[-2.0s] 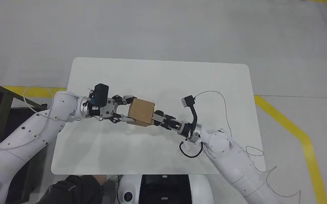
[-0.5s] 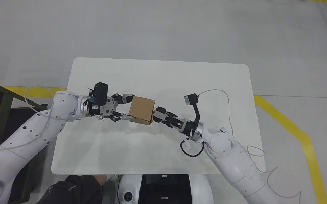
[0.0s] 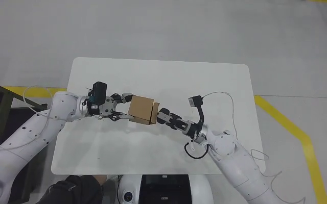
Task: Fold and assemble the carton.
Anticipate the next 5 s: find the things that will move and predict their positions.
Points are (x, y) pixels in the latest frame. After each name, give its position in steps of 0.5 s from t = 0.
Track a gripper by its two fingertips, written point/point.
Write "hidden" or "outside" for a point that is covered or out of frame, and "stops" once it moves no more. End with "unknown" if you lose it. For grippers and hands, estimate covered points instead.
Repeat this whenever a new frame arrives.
small brown cardboard carton: (143, 110) (143, 111) (144, 110) (152, 104) (156, 99) (156, 95) (156, 92) (156, 93) (163, 118) (166, 117) (169, 116)
robot's left gripper: (135, 97)/(134, 119) (136, 97)/(135, 117) (136, 97)/(135, 116) (135, 101)/(135, 118) (133, 97)/(133, 114) (131, 92)/(131, 117) (127, 89)/(127, 124) stops
robot's right gripper: (158, 114)/(158, 114) (157, 115)/(157, 115) (157, 113)/(157, 113) (162, 112)/(163, 112) (170, 109)/(177, 105) (175, 94)/(187, 96) (168, 94)/(183, 98) (171, 97)/(176, 98) (175, 98)/(175, 98) (176, 96)/(176, 96) (179, 100)/(179, 100)

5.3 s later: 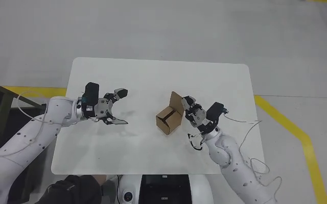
small brown cardboard carton: (171, 116) (175, 121) (178, 122) (178, 122) (179, 122) (172, 111) (163, 110) (163, 110) (164, 106) (161, 107) (161, 107)
robot's left gripper: (127, 90)/(127, 126) (128, 91)/(127, 126) (127, 91)/(127, 126) (125, 89)/(126, 124) (127, 92)/(127, 127) (127, 91)/(127, 127) (139, 100)/(134, 136) (140, 101)/(135, 138) (140, 97)/(137, 134) (144, 91)/(143, 125) (145, 91)/(144, 124)
robot's right gripper: (182, 98)/(182, 98) (181, 106)/(189, 100) (178, 131)/(200, 111) (179, 132)/(197, 112) (190, 118)/(190, 117) (190, 110)/(190, 110) (183, 112)/(183, 112) (183, 112)/(183, 113) (184, 109)/(184, 110) (178, 112)/(178, 112) (177, 112)/(177, 112)

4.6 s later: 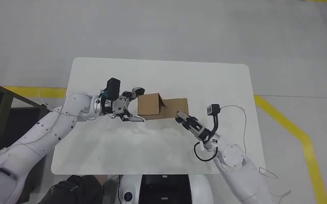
small brown cardboard carton: (160, 107) (161, 107) (160, 108) (161, 108) (160, 110) (159, 112) (157, 113) stops
robot's left gripper: (144, 90)/(143, 123) (146, 91)/(144, 125) (148, 94)/(147, 119) (149, 95)/(148, 118) (148, 98)/(146, 121) (147, 99)/(145, 124) (150, 101)/(147, 125) stops
robot's right gripper: (177, 112)/(177, 112) (177, 112)/(177, 112) (176, 113)/(176, 113) (178, 111)/(176, 112) (198, 105)/(186, 114) (182, 111)/(179, 117) (176, 110)/(176, 113) (172, 114)/(173, 117) (169, 116)/(170, 117) (166, 115)/(168, 116) (167, 113)/(169, 114)

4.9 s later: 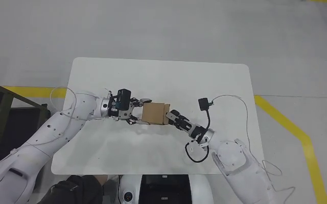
robot's right gripper: (166, 113)/(168, 114) (165, 114)/(167, 114) (161, 113)/(166, 115) (165, 112)/(171, 114) (168, 111)/(169, 112) (169, 111)/(170, 112) (168, 110)/(169, 110) (166, 109)/(167, 110) (164, 109)/(165, 109) (162, 107)/(164, 108) (169, 110)/(176, 109)

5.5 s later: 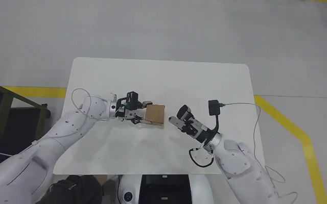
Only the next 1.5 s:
robot's left gripper: (152, 104)/(151, 124) (150, 100)/(149, 128) (143, 93)/(143, 124) (110, 78)/(119, 108)
robot's right gripper: (170, 120)/(178, 109) (170, 120)/(179, 108) (175, 115)/(188, 103) (185, 111)/(204, 95)

